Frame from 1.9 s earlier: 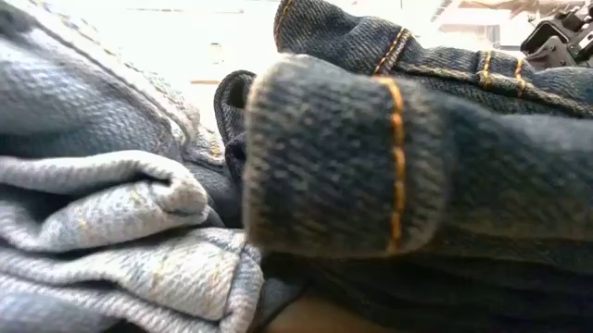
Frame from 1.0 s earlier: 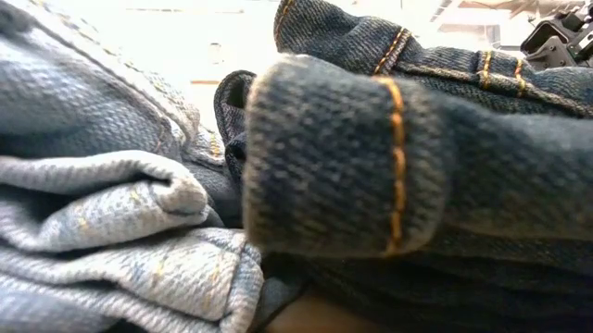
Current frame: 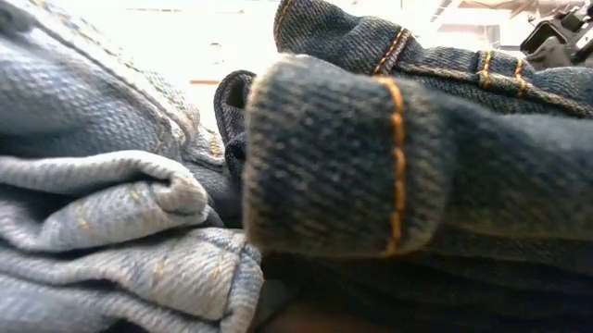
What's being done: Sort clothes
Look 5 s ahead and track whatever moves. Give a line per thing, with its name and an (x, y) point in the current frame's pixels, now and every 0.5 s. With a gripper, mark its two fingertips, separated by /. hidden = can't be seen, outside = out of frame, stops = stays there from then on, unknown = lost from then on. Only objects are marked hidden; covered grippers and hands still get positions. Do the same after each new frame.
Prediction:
right gripper: (500, 87)/(517, 96) (510, 79)/(547, 91) (511, 79)/(528, 88) (519, 94)/(546, 102) (536, 116)/(568, 122) (556, 134)/(586, 139) outside outside outside outside outside

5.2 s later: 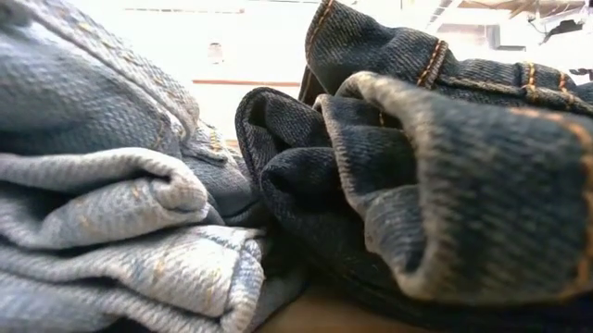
black garment: hidden hidden (550, 45) (491, 19) (364, 2) (283, 3) (268, 16) (254, 38) hidden hidden hidden

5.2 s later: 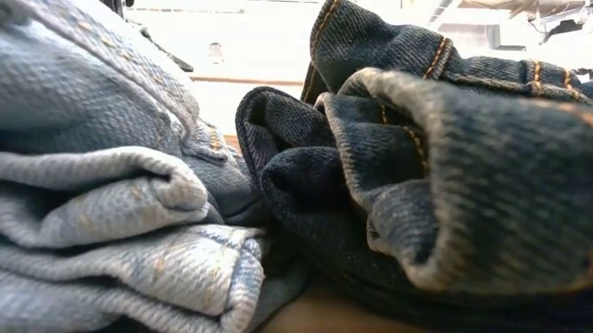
left gripper: (193, 69)/(182, 76) (195, 41)/(190, 50) (198, 12)/(198, 25) (204, 7)/(180, 35) (213, 6)/(167, 51) (252, 1)/(230, 32) (319, 26)/(279, 50) (356, 47)/(320, 69) (367, 60)/(334, 81) (373, 76)/(341, 97) (373, 112)/(339, 127)

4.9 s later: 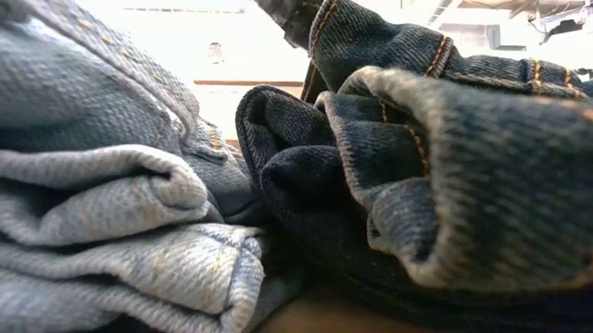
turquoise garment: hidden hidden hidden hidden hidden hidden hidden (301, 97) (449, 35) (442, 20) (417, 32)
left gripper: (374, 104)/(341, 120) (367, 144)/(330, 155) (344, 167)/(307, 176) (321, 189)/(285, 195) (299, 205)/(271, 208) (288, 206)/(279, 208) (287, 182)/(278, 183) (335, 17)/(326, 17) outside outside outside

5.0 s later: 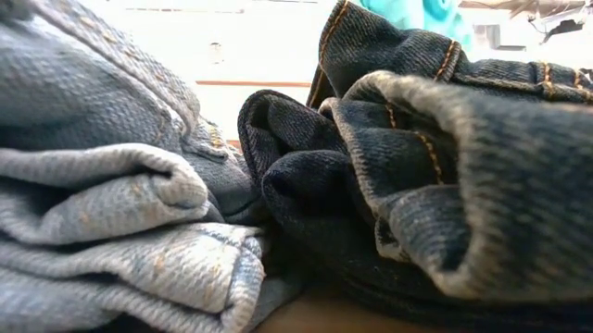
right gripper: outside outside outside outside outside outside (394, 17)/(417, 0) (397, 68)/(434, 73) (404, 122)/(460, 127) (387, 150)/(440, 155) (388, 156)/(419, 160)

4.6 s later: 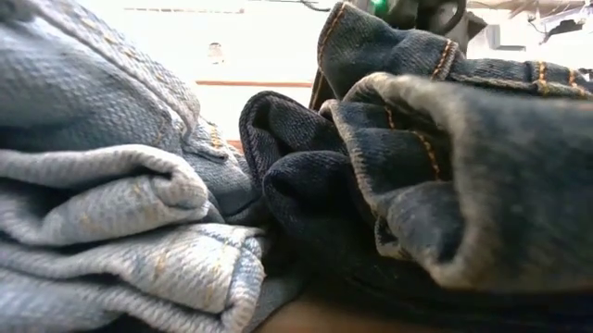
dark blue jeans: (441, 182) (434, 179) (437, 188) (441, 197) (444, 160) (435, 116) (363, 14) (287, 2) (277, 23) (266, 47) (250, 81)
right gripper: (385, 153)/(435, 157) (389, 157)/(415, 161) (400, 137)/(421, 140) (412, 117)/(427, 120) (432, 46)/(447, 49) outside outside outside outside (266, 15)/(277, 19) (254, 63)/(266, 70)

